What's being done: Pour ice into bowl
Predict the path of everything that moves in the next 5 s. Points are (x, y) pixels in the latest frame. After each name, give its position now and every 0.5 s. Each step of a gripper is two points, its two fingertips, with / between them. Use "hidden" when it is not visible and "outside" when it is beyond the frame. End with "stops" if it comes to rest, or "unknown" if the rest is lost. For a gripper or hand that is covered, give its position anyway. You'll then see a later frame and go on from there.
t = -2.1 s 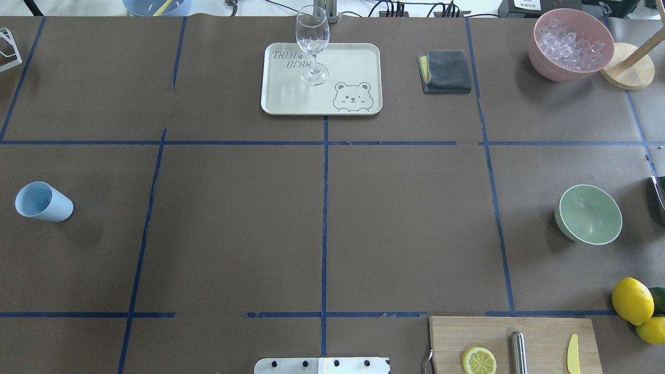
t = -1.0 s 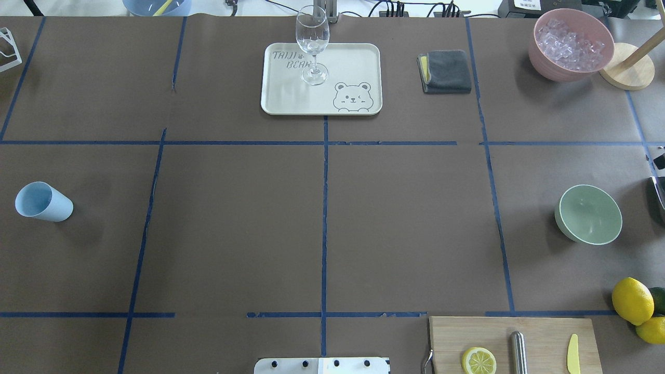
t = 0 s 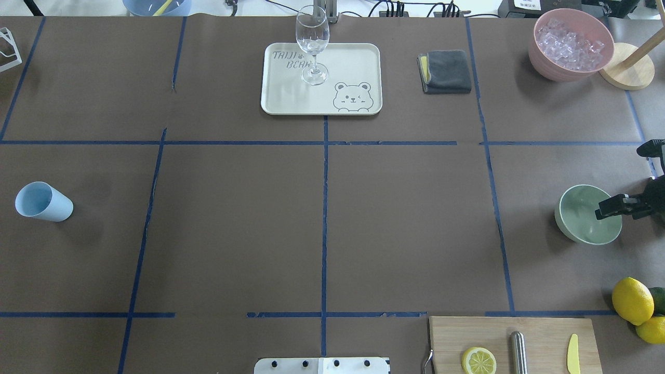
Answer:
green bowl: (588, 215) (585, 214) (573, 212) (531, 205) (461, 194) (355, 199) (243, 215) (247, 220) stops
robot's left gripper: outside outside outside outside outside outside outside outside outside outside outside/(11, 182)
robot's right gripper: (598, 215)/(632, 215) (590, 220)/(617, 220) (585, 216)/(593, 216) (573, 207)/(576, 207) (501, 195)/(504, 196) (360, 225)/(362, 227) (262, 231)/(265, 233) (271, 235)/(273, 237) (266, 217)/(289, 232) (294, 195)/(328, 219) (304, 194)/(338, 218)

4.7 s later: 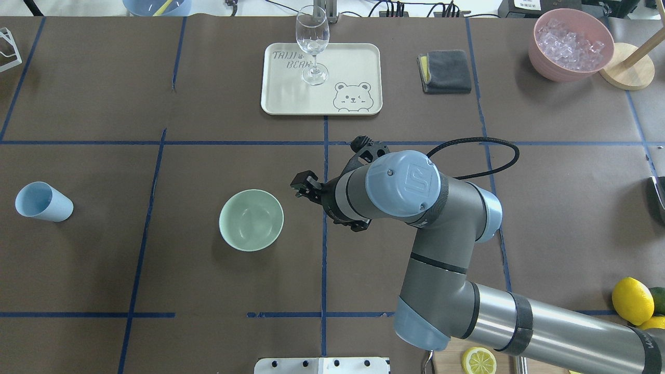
robot's left gripper: outside outside/(17, 190) outside/(19, 207) outside/(33, 219) (5, 231)/(45, 231) (22, 225)/(62, 225) (30, 222)/(70, 221) (28, 217)/(68, 215) (29, 211)/(69, 209) (27, 208)/(67, 205) (32, 205)/(70, 202)
robot's right gripper: (300, 194)/(334, 218) (306, 195)/(340, 219) (308, 197)/(342, 220) (308, 195)/(342, 219) (313, 198)/(347, 221) stops

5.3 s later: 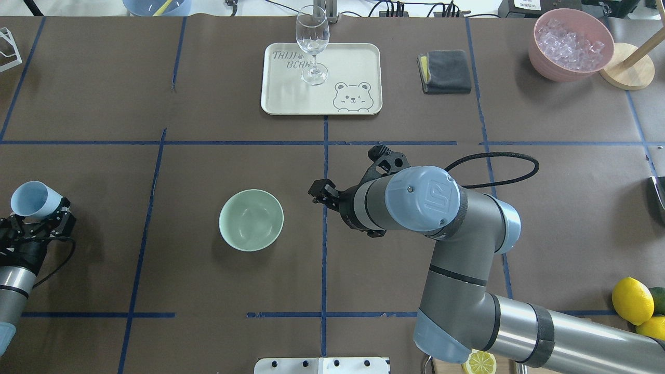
light blue cup: (38, 201) (37, 194) (94, 178) (151, 178) (191, 195) (213, 203) (209, 202) (206, 199) (200, 193) (198, 190) (175, 193)
ice cubes: hidden hidden hidden (157, 181) (189, 195) (212, 204) hidden hidden (253, 223) stops
robot's left gripper: (31, 204)/(68, 201) (35, 195)/(64, 193) (96, 173)/(125, 178) (146, 166)/(175, 179) (182, 180)/(208, 198) (201, 181)/(216, 201) (209, 182)/(211, 202) (207, 180)/(203, 198) (200, 173)/(195, 189) (197, 171)/(192, 185) (197, 163)/(200, 183)
robot's right gripper: (317, 199)/(351, 223) (317, 199)/(351, 223) (318, 198)/(352, 222) (332, 195)/(366, 218) (354, 187)/(387, 209) (367, 178)/(401, 199) (376, 170)/(409, 191) (381, 159)/(414, 181) stops

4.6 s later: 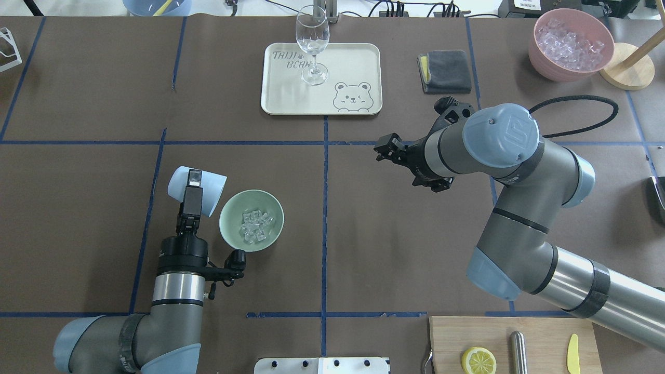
light blue cup: (197, 190) (171, 193) (144, 196) (111, 197) (61, 191) (37, 192) (41, 195) (44, 196) (45, 196) (46, 199) (46, 203)
robot's left gripper: (197, 169)/(193, 184) (195, 164)/(200, 184) (164, 182)/(181, 203) (94, 195)/(127, 205) (54, 193)/(89, 193) (34, 194)/(65, 193) (41, 196)/(70, 195) stops

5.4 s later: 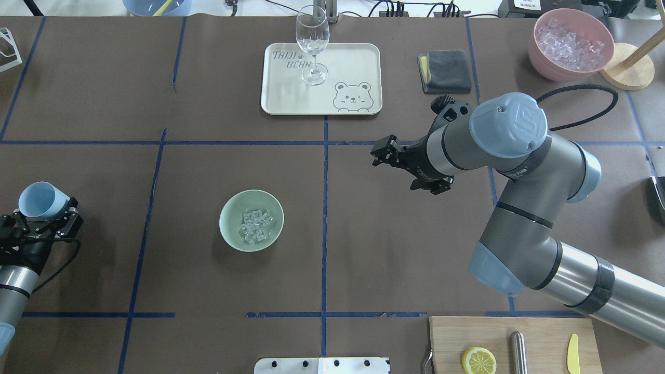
robot's left gripper: (35, 201)/(76, 200) (27, 201)/(69, 202) (18, 197)/(61, 198) (8, 185)/(54, 189) outside/(38, 162) outside/(2, 132) outside outside outside outside outside
robot's right gripper: (376, 163)/(411, 184) (375, 162)/(409, 184) (373, 161)/(408, 183) (373, 161)/(407, 183) (370, 163)/(405, 185) (363, 172)/(398, 193) (340, 191)/(376, 209) (299, 212)/(338, 228) (261, 215)/(300, 229) (257, 224)/(294, 233) (272, 232)/(287, 236)

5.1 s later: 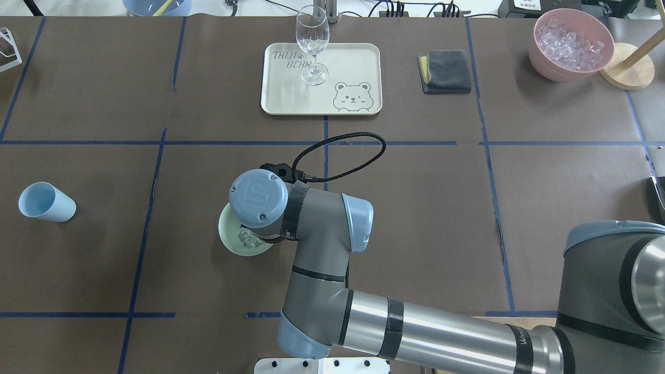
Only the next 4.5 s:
green bowl: (250, 224) (305, 204) (389, 191) (512, 200) (559, 208) (567, 211) stops
ice cubes: (253, 231) (303, 212) (381, 199) (500, 206) (545, 213) (552, 215) stops
robot's right gripper: (276, 233)/(283, 235) (303, 214)/(306, 215) (409, 202)/(411, 203) (526, 207)/(528, 207) (579, 214)/(581, 214) (584, 217)/(586, 217) (579, 216)/(588, 218) (587, 200)/(618, 207) (630, 176)/(663, 177) outside

